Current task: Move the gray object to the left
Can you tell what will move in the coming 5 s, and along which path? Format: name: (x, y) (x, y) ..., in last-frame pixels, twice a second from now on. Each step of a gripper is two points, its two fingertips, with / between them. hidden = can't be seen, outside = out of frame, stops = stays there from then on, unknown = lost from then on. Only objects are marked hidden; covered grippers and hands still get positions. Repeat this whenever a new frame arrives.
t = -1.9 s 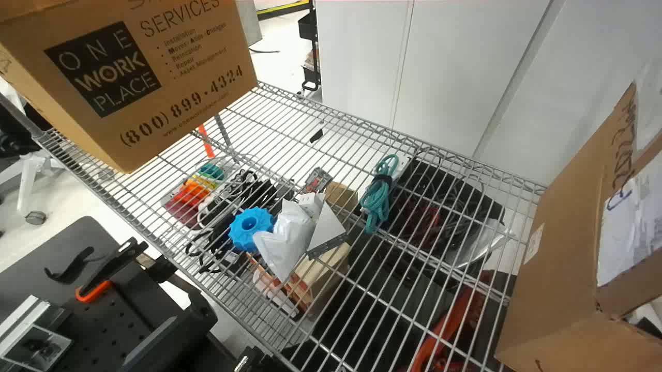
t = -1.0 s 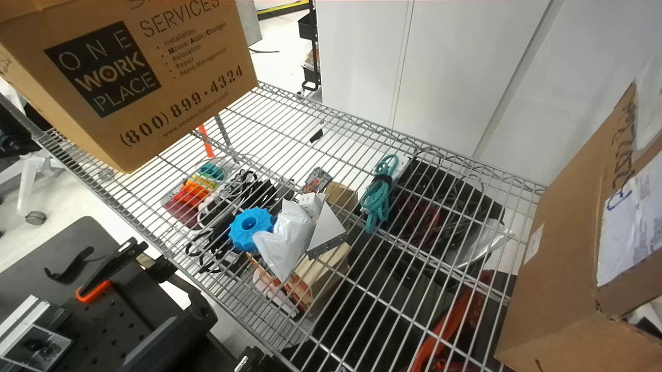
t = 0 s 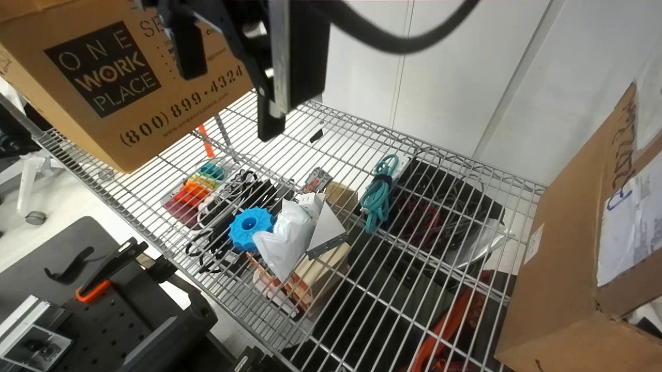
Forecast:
gripper: (270, 135)/(199, 80) (321, 174)/(254, 122) (348, 179)/(284, 143) (357, 191)/(297, 162) (342, 188)/(285, 162) (336, 198)/(281, 171) (332, 196)/(283, 175) (364, 181)/(319, 167) (357, 154)/(314, 146) (348, 160)/(308, 153) (342, 170)/(303, 162)

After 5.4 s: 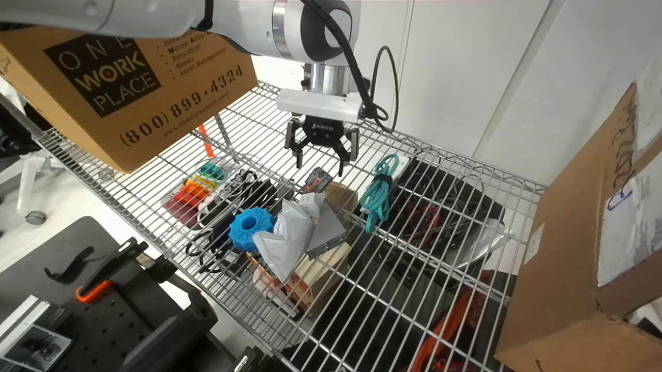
small gray metal bracket: (317, 181) (317, 181) (315, 181) (308, 166) (286, 151) (263, 144) (249, 146) (247, 154) stops
gripper: (339, 176)/(301, 169) (333, 183)/(304, 177) (328, 181)/(309, 176) (322, 166)/(303, 162) (304, 149)/(284, 147) (269, 136)/(250, 138) (259, 140)/(241, 145) (251, 150)/(234, 155) (254, 147)/(228, 155) (259, 130)/(225, 140) (271, 109)/(234, 119)

